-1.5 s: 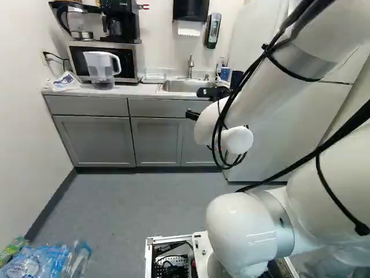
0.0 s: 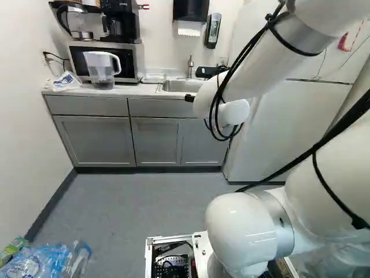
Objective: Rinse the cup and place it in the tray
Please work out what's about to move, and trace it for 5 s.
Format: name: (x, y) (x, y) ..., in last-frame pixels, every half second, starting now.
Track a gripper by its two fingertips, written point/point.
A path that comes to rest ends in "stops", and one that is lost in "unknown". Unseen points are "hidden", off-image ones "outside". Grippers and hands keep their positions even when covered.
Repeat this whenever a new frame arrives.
black robot gripper: (187, 98)/(221, 101) (187, 93)/(221, 95) (186, 87)/(221, 90) (186, 82)/(221, 85) (186, 78)/(221, 80) (186, 74)/(221, 77) (187, 70)/(221, 72) (187, 64)/(221, 67) (187, 58)/(221, 61) (188, 52)/(222, 54) (188, 47)/(222, 49)

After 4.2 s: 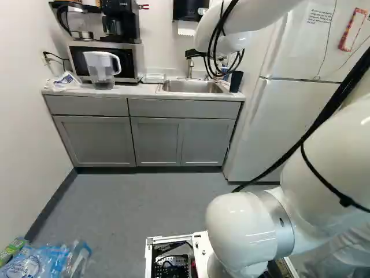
metal faucet handle: (191, 60) (191, 60) (191, 60) (193, 61) (194, 61) (190, 61) (182, 61) (169, 60) (167, 61) (170, 62) (173, 63)
black robot gripper: (187, 56)/(221, 58) (188, 49)/(222, 51) (188, 46)/(222, 48) stops

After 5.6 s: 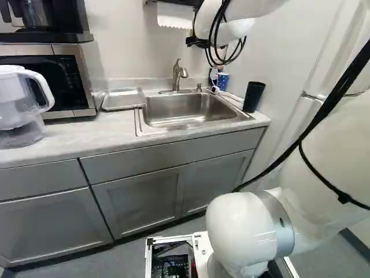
black robot gripper: (188, 45)/(222, 46) (187, 45)/(220, 46) (183, 47)/(215, 49) (179, 50)/(210, 51) (178, 53)/(208, 54) (177, 55)/(207, 56) (177, 57)/(206, 58) (177, 59)/(205, 60) stops

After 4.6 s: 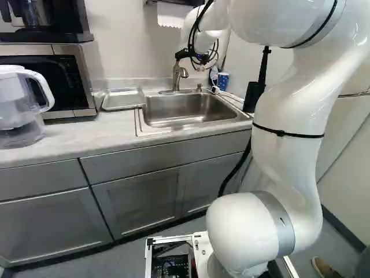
black robot gripper: (177, 60)/(205, 61) (178, 60)/(205, 61) (178, 60)/(205, 61) (178, 56)/(204, 57) (177, 56)/(203, 58) (177, 57)/(204, 59) (176, 58)/(205, 60) (177, 64)/(207, 66) (179, 71)/(210, 73) (182, 75)/(214, 77) (184, 76)/(216, 78)

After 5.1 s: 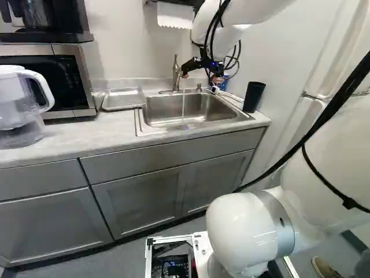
black robot gripper: (184, 76)/(217, 78) (192, 77)/(224, 79) (199, 77)/(232, 79) (208, 77)/(240, 79) (216, 78)/(248, 80) (222, 79)/(254, 81) (221, 81)/(254, 83) (222, 84)/(255, 86) (225, 87)/(258, 89) (230, 87)/(262, 90) (234, 89)/(265, 92)

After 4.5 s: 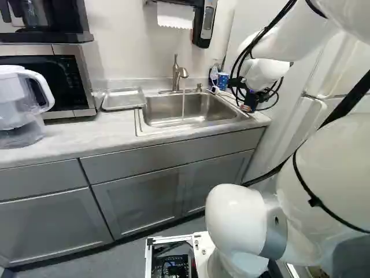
black robot gripper: (230, 87)/(262, 90) (234, 89)/(265, 92) (237, 91)/(267, 93) (239, 92)/(268, 94) (240, 92)/(269, 95) (241, 93)/(268, 96) (241, 93)/(268, 96) (242, 93)/(267, 96) (244, 93)/(265, 96) stops

